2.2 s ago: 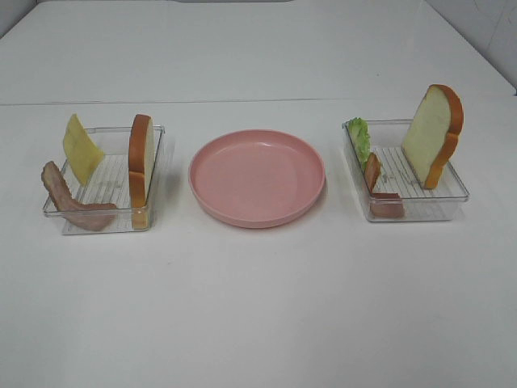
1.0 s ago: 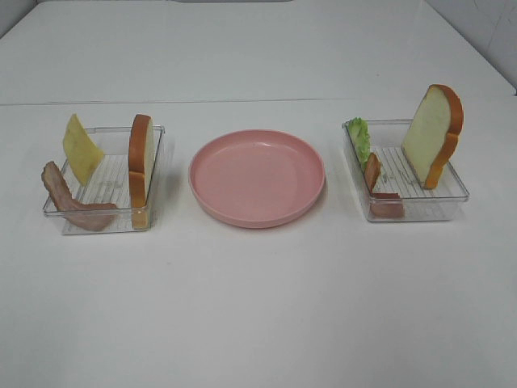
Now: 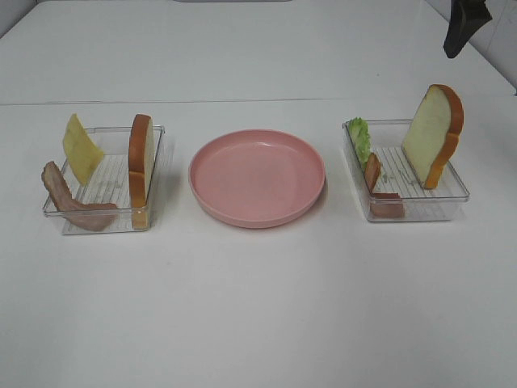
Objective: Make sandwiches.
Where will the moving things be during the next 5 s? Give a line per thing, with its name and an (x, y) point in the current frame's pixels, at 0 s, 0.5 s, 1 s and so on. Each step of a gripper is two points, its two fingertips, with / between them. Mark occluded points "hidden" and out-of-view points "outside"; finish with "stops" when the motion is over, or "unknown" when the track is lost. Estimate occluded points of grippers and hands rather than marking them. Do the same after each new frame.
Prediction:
white bread slice: (433, 136) (433, 136) (433, 136) (433, 136) (434, 138) (433, 111) (429, 66) (357, 58) (316, 92) (276, 125) (251, 151)
right black gripper: (450, 57)/(515, 61) (449, 85)/(512, 94) (426, 107)/(487, 118) (419, 128)/(471, 137) (433, 131)/(461, 132) (437, 105)/(456, 104) (434, 58)/(453, 61) (363, 49)/(381, 55) (321, 83)/(338, 90) (280, 118)/(295, 125) (248, 140)/(272, 152)

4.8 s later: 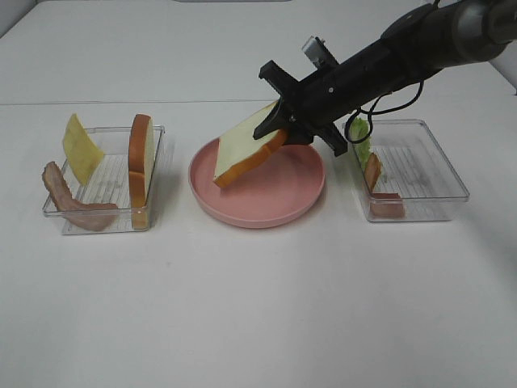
white bread slice: (251, 145) (251, 158) (252, 164) (255, 168) (259, 173) stops
right black gripper: (254, 138)/(270, 146) (239, 143)/(275, 161) (243, 145)/(286, 166) (268, 123)/(315, 140) (299, 88)/(352, 98) (337, 80)/(393, 82) (342, 113)/(394, 115) (336, 139)/(384, 143) (333, 139)/(374, 144) (343, 146)/(366, 144) (353, 141)/(359, 139)

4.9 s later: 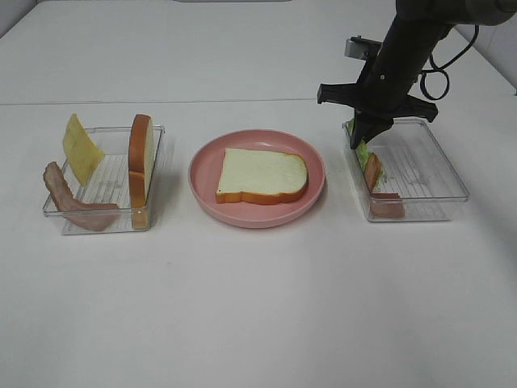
green lettuce leaf: (365, 152) (361, 117) (328, 113) (276, 131) (224, 148) (234, 159) (245, 171) (251, 178) stops
right black gripper: (353, 149)/(359, 146) (354, 111)/(360, 109) (324, 104)/(330, 103) (274, 118)/(279, 120) (224, 133)/(229, 136) (233, 127)/(256, 135) (243, 121)/(283, 135) (263, 108)/(317, 122) (327, 133)/(388, 132) (342, 160)/(402, 160) (340, 177)/(397, 180)

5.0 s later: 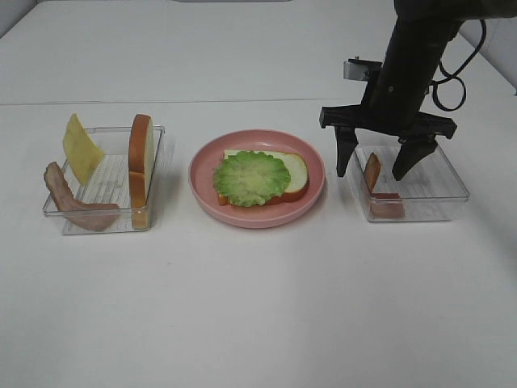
reddish-brown bacon strip: (380, 188) (380, 188) (380, 188) (362, 145) (299, 118) (241, 126) (221, 145) (234, 160) (258, 165) (264, 167) (264, 168)
right black gripper: (340, 177)/(397, 180) (347, 178)/(389, 180) (363, 179)/(374, 179) (352, 121)/(359, 123) (293, 84)/(298, 87) (238, 90)/(242, 95) (221, 113)/(225, 119) (250, 142)/(254, 146) (279, 158)/(291, 161) (269, 151)/(314, 160) (296, 103)/(353, 105)

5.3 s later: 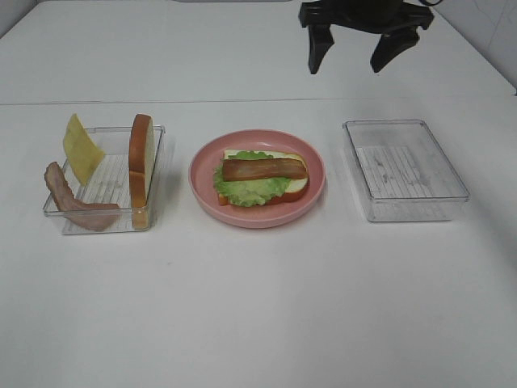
right black gripper: (313, 74)/(376, 72) (405, 72)/(471, 77) outside outside outside outside outside outside outside outside outside
left black gripper: outside outside outside outside outside outside outside outside outside (0, 145)/(21, 149) (0, 174)/(42, 177)

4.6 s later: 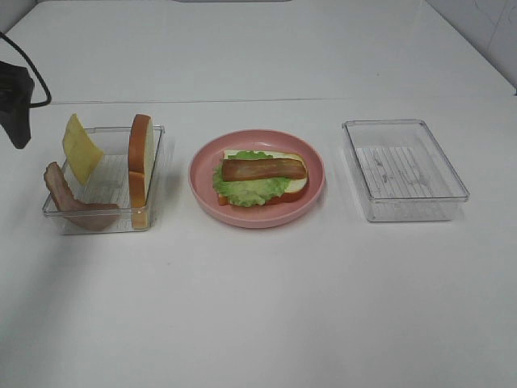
wavy brown bacon strip: (75, 204) (75, 204) (75, 204) (75, 204) (75, 204) (75, 204) (75, 204) (76, 204) (65, 168) (51, 123) (61, 53)
left black gripper: (0, 145)/(21, 149) (0, 181)/(47, 184) (1, 178)/(66, 182) (2, 179)/(76, 184) (8, 186)/(71, 189) (23, 186)/(56, 187) (29, 184)/(57, 185) (41, 184)/(51, 184) (34, 146)/(41, 145) (24, 98)/(31, 97) (18, 69)/(25, 68)

